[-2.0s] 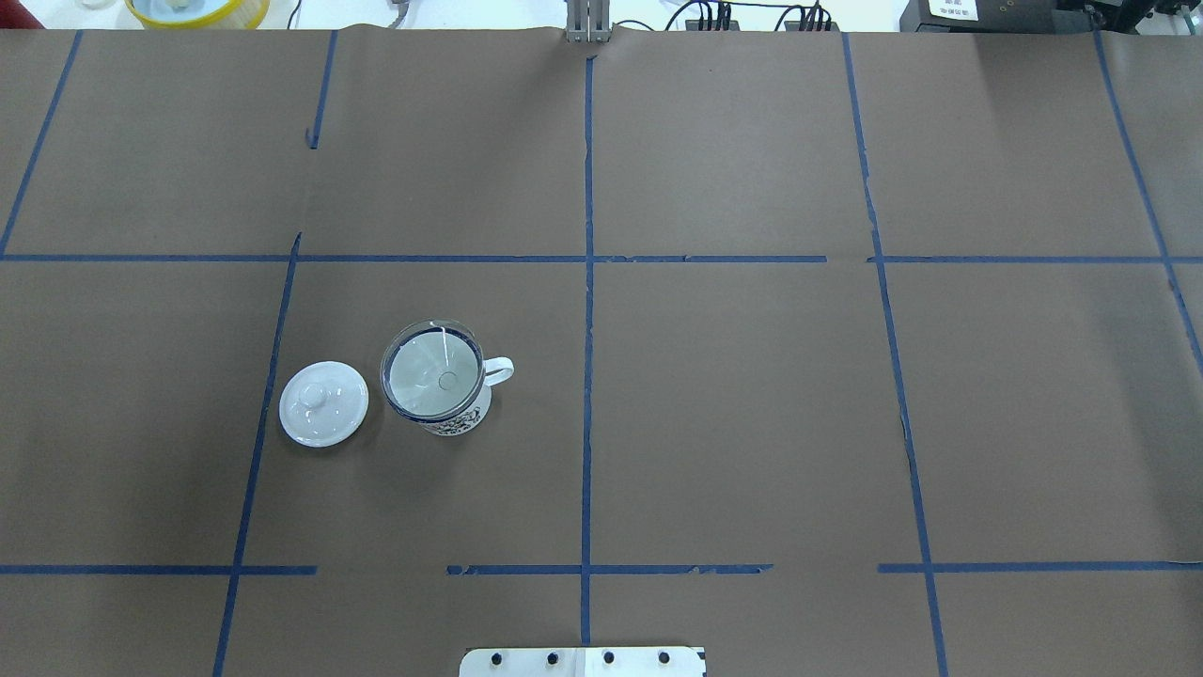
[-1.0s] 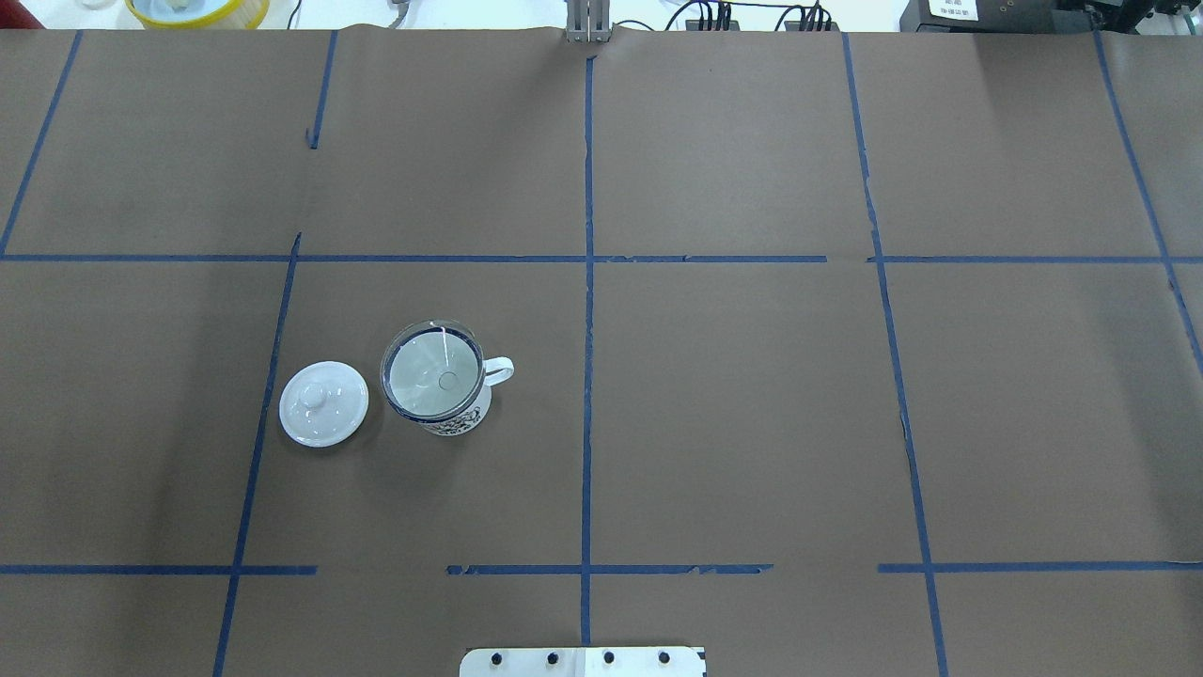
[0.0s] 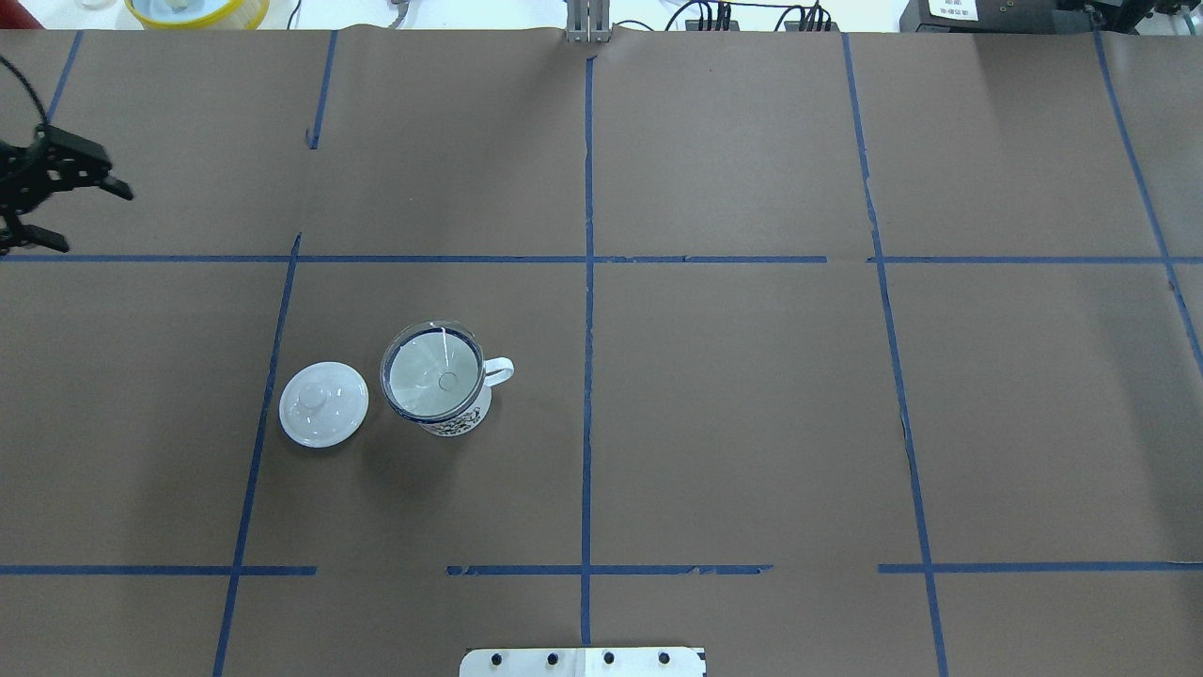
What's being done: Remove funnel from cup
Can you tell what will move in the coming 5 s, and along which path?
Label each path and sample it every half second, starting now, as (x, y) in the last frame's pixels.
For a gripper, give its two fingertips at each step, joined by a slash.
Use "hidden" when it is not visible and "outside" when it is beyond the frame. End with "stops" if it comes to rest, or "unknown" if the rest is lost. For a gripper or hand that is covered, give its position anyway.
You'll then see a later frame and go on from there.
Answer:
clear glass funnel: (432, 370) (432, 370) (432, 370) (432, 370) (432, 370) (430, 372) (421, 372) (411, 356) (384, 252) (348, 129) (348, 134)
robot's left gripper: (70, 243)/(132, 197) (291, 272)/(352, 219) (398, 338)/(460, 284) (432, 364)/(491, 313) (440, 357)/(483, 321) (452, 349)/(471, 333) (463, 341)/(465, 339) (452, 310)/(455, 308) (414, 168)/(417, 166) (366, 67)/(367, 64) (336, 52)/(337, 49)

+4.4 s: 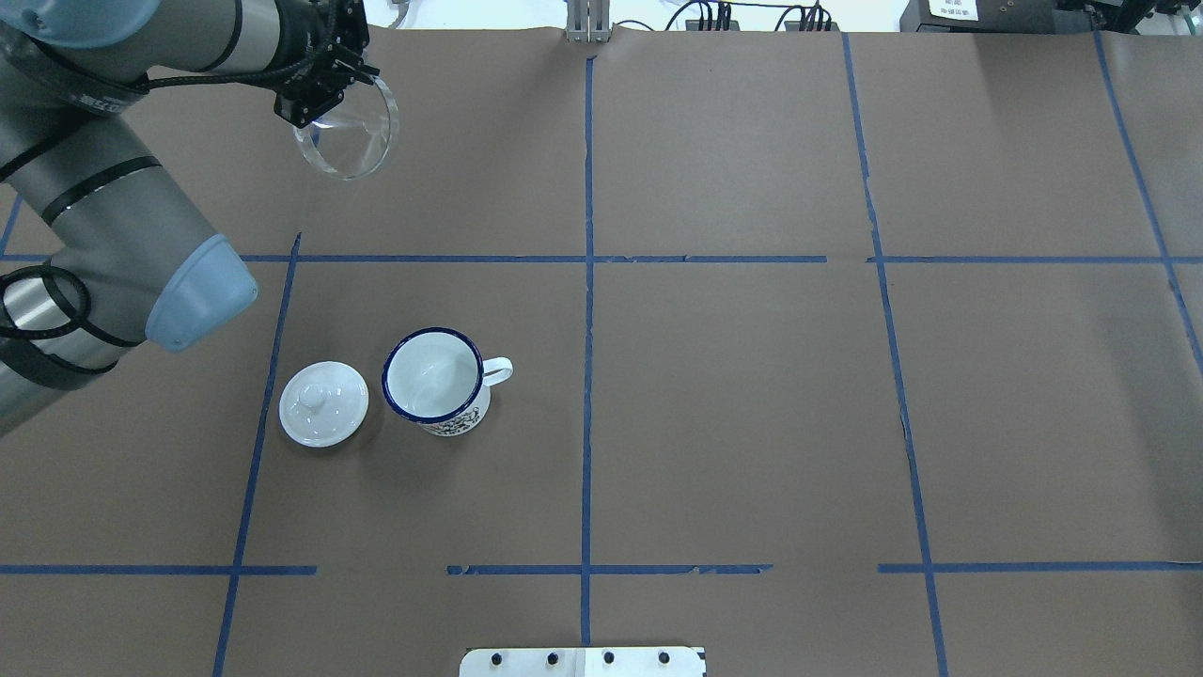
clear glass funnel: (348, 128) (348, 133) (348, 138) (368, 157) (382, 167) stops
robot's left gripper: (370, 77)/(372, 74) (341, 51)/(342, 48) (336, 81)/(337, 79) (377, 123)/(378, 121) (383, 128)/(384, 125) (383, 133)/(384, 125) (366, 174)/(384, 123) (294, 239)/(339, 187) (228, 308)/(289, 261) (260, 379)/(321, 335) (280, 399)/(340, 358)

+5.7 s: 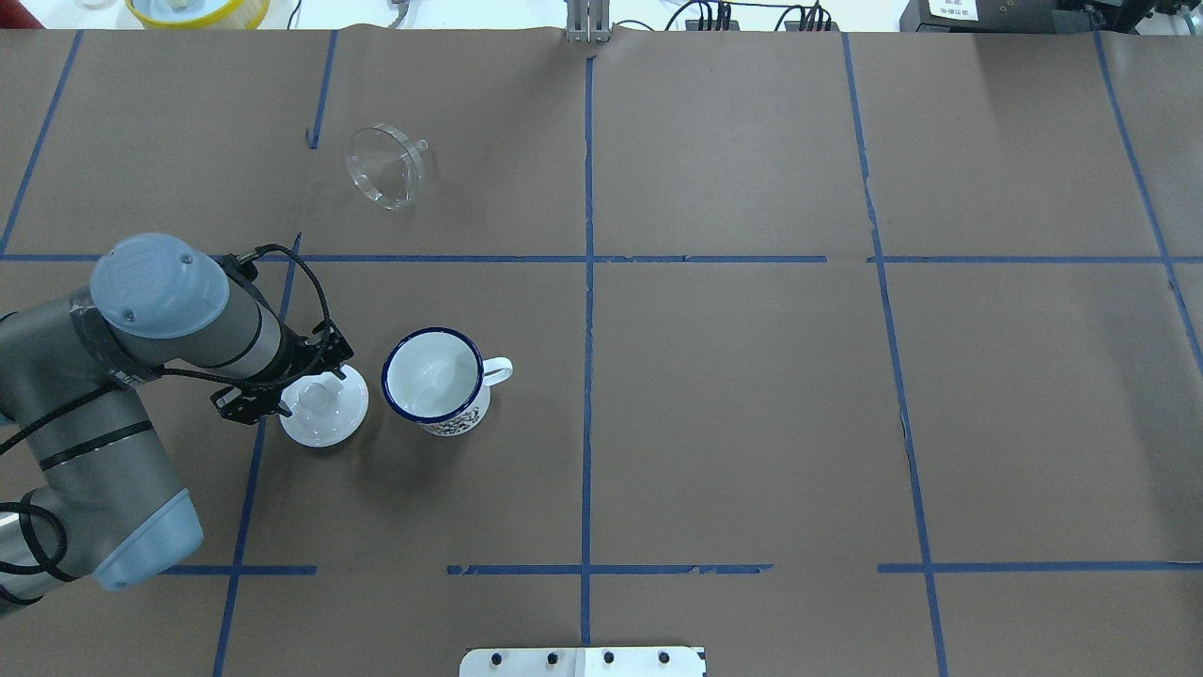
white round lid: (323, 402) (324, 403) (324, 399) (328, 369) (376, 355) (406, 370) (424, 375) stops
robot's left gripper: (289, 408)/(339, 375) (303, 409)/(334, 389) (309, 411)/(333, 394) (305, 367)/(332, 347) (359, 359)/(385, 337) (401, 378)/(426, 358) (406, 377)/(431, 357) stops

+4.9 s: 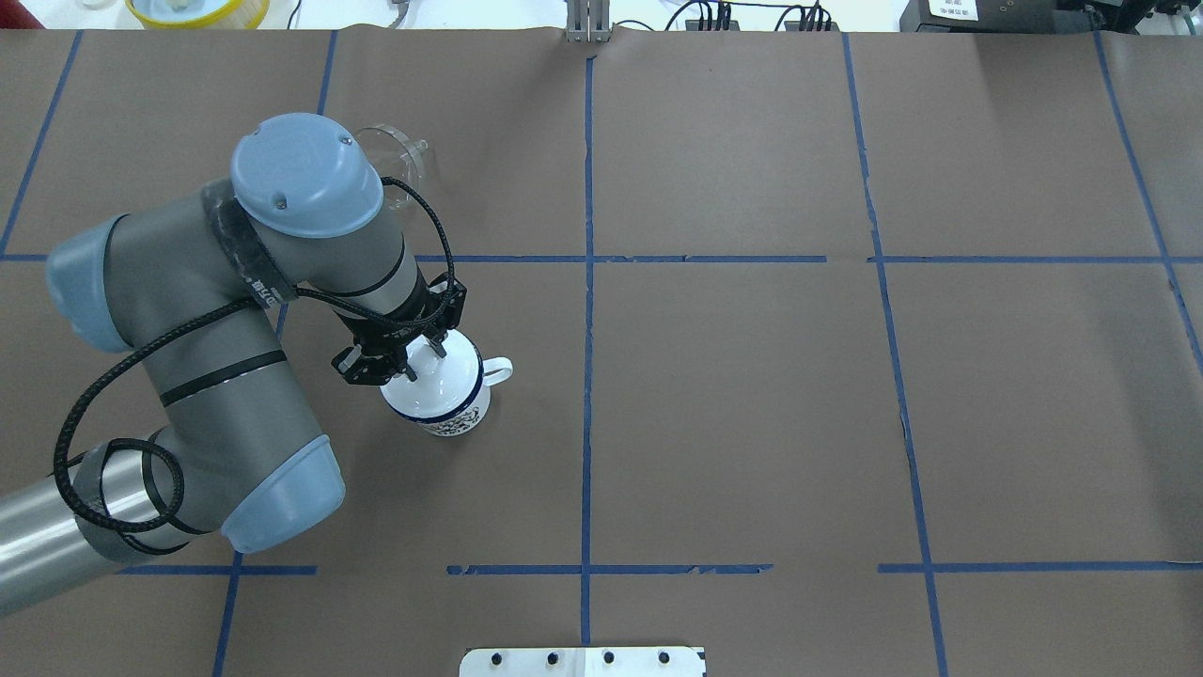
robot's left gripper: (412, 373)/(437, 354) (412, 373)/(437, 354) (413, 373)/(438, 353) (399, 381)/(448, 342) (290, 280)/(364, 244) outside/(93, 153) outside outside outside outside outside

